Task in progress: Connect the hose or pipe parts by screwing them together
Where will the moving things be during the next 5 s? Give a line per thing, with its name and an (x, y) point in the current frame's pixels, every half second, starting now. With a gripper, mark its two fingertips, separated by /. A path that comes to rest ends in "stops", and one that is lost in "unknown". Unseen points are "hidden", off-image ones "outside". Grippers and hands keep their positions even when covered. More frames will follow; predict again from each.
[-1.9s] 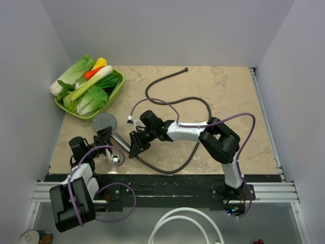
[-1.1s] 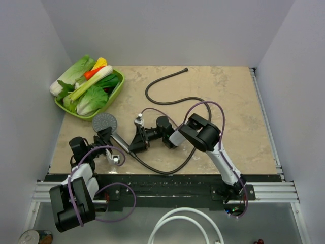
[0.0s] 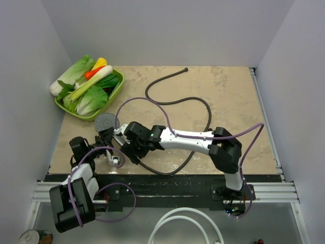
robot's right gripper: (133, 161)/(141, 150) (135, 155)/(136, 152) (131, 156)/(134, 154) (126, 156)/(127, 156) (125, 144)/(129, 146) (132, 146)/(141, 136) (133, 160)/(139, 152) (133, 157)/(135, 154) (135, 150)/(137, 148) (134, 150)/(135, 149) (135, 146)/(136, 148)

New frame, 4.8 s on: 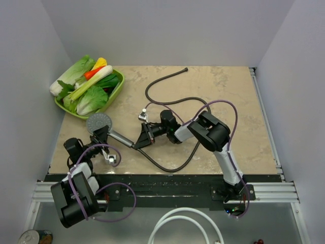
gray shower head: (107, 129) (109, 130) (110, 131) (109, 131) (109, 131) (109, 130) (108, 129) (104, 129) (97, 130) (89, 133) (83, 134)
dark flexible hose: (176, 121) (176, 122) (176, 122) (176, 122) (176, 122) (176, 122) (176, 122) (174, 120) (172, 117) (169, 115) (166, 113)
robot's left gripper: (109, 127)/(109, 130) (111, 128)/(111, 131) (111, 129)/(112, 132) (111, 128)/(111, 131) (111, 129)/(111, 132) (110, 128)/(111, 131) (109, 128)/(110, 131) (107, 129)/(108, 132) (92, 120)/(91, 123) (83, 124)/(84, 129) (77, 128)/(83, 140)
robot's right gripper: (135, 147)/(135, 148) (131, 133)/(136, 133) (135, 148)/(143, 134) (135, 156)/(141, 143) (135, 153)/(136, 149) (133, 153)/(135, 150) (130, 153)/(131, 152) (138, 118)/(150, 113) (172, 100)/(187, 98) (172, 100)/(187, 98) (173, 105)/(187, 103)

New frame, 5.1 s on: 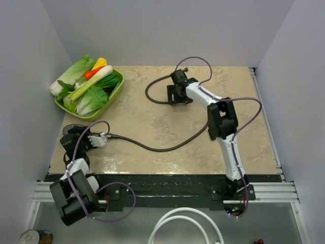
dark flexible hose: (166, 113) (166, 113) (165, 117) (162, 127) (159, 135) (158, 138) (157, 139) (157, 139) (157, 140) (157, 146) (157, 153)
robot's left gripper: (76, 127)/(82, 138) (72, 113)/(83, 126) (75, 105)/(89, 119) (87, 107)/(98, 118) (112, 109)/(118, 119) (146, 85)/(154, 94) (165, 85)/(174, 96) (163, 86)/(170, 92) (166, 95)/(168, 96) (155, 120)/(155, 120) (150, 133)/(152, 137)
robot's right gripper: (172, 104)/(186, 103) (167, 89)/(179, 88) (171, 104)/(181, 103) (147, 138)/(156, 136) (153, 122)/(166, 122) (179, 119)/(191, 120) (183, 130)/(193, 131) (182, 128)/(191, 129) (183, 126)/(191, 127) (187, 121)/(197, 122) (187, 132)/(195, 133)

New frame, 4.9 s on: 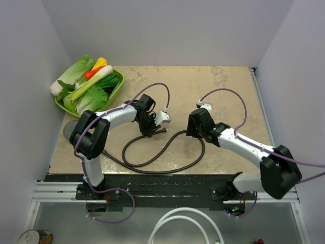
robot's left gripper: (150, 133)/(151, 137) (157, 125)/(159, 133) (161, 127)/(163, 134) (165, 127)/(166, 133) (166, 128)/(167, 132) (163, 128)/(165, 134) (163, 127)/(164, 133) (163, 128)/(165, 133) (164, 131)/(165, 132) (166, 131)/(166, 133) (162, 134)/(163, 136)
robot's right gripper: (188, 131)/(196, 132) (186, 129)/(193, 130) (190, 121)/(198, 123) (194, 125)/(201, 126) (195, 125)/(203, 126) (196, 125)/(203, 126) (196, 125)/(203, 126) (196, 126)/(203, 127) (199, 127)/(211, 130) (213, 134)/(226, 142) (213, 129)/(222, 137)

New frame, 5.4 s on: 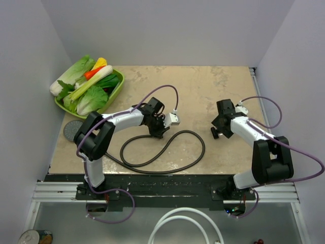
black T-shaped connector: (216, 133) (215, 132) (206, 122) (192, 113) (176, 116) (161, 119) (168, 119) (169, 119) (160, 115) (156, 115) (161, 129)
robot's left gripper: (161, 135)/(161, 137) (160, 133)/(160, 135) (160, 128)/(160, 130) (166, 129)/(166, 132) (159, 127)/(158, 131) (157, 129)/(157, 132) (153, 131)/(153, 134) (142, 132)/(142, 135) (141, 137)/(141, 140) (141, 139)/(141, 142) (140, 141)/(139, 145)
robot's right gripper: (217, 126)/(226, 134) (216, 128)/(221, 132) (202, 121)/(203, 122) (193, 106)/(195, 105) (180, 102)/(182, 100) (154, 119)/(156, 116) (154, 120)/(155, 116) (171, 120)/(173, 118) (156, 114)/(158, 111) (151, 120)/(152, 117) (156, 129)/(157, 127)

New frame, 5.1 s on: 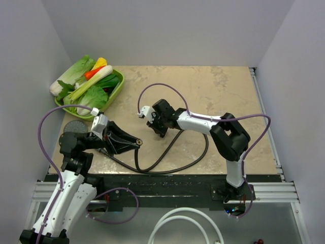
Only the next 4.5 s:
black T-shaped connector: (162, 133) (162, 133) (162, 133) (162, 133) (162, 133) (160, 122) (157, 108) (154, 100) (151, 110) (149, 116)
robot's left gripper: (140, 142)/(139, 145) (140, 141)/(139, 144) (139, 140)/(139, 144) (140, 139)/(139, 142) (139, 140)/(139, 143) (139, 140)/(139, 143) (139, 140)/(139, 143) (138, 141)/(137, 145) (135, 145)/(135, 149) (137, 132)/(137, 135)
robot's right gripper: (157, 131)/(158, 129) (153, 137)/(161, 124) (157, 104)/(171, 104) (159, 114)/(175, 118) (160, 123)/(173, 126) (162, 129)/(170, 131) (162, 128)/(165, 128) (156, 81)/(160, 80) (149, 91)/(149, 86) (145, 115)/(142, 109)

